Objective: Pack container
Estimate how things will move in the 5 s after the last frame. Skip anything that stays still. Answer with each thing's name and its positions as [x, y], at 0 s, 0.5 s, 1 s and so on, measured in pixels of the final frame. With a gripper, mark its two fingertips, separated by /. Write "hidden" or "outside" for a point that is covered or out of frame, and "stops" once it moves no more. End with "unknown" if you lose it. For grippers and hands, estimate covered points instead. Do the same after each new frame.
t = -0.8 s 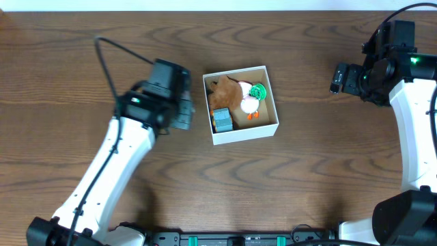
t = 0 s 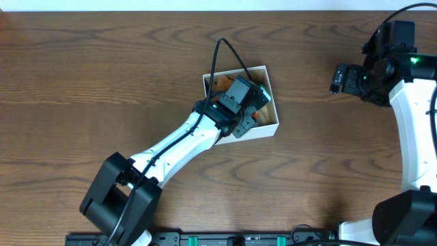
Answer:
robot's left gripper: [237, 105]/[250, 121] [202, 83]/[232, 104] [133, 79]/[168, 79] [116, 111]/[155, 108] [107, 150]/[147, 147] stops
robot's right gripper: [333, 84]/[368, 94] [328, 82]/[363, 90] [305, 59]/[341, 61] [322, 73]/[362, 79] [328, 136]/[365, 143] [329, 140]/[366, 148] [326, 160]/[362, 167] [328, 164]/[366, 168] [327, 131]/[367, 130] [321, 138]/[359, 136] [321, 138]/[359, 136]

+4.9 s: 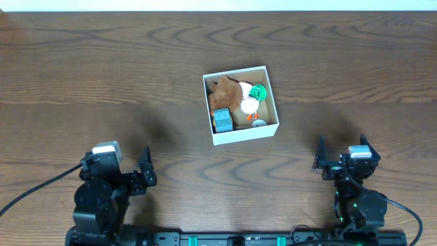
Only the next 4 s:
robot's left gripper: [108, 152]/[147, 148] [109, 161]/[147, 157] [113, 149]/[148, 144] [111, 141]/[147, 136] stops

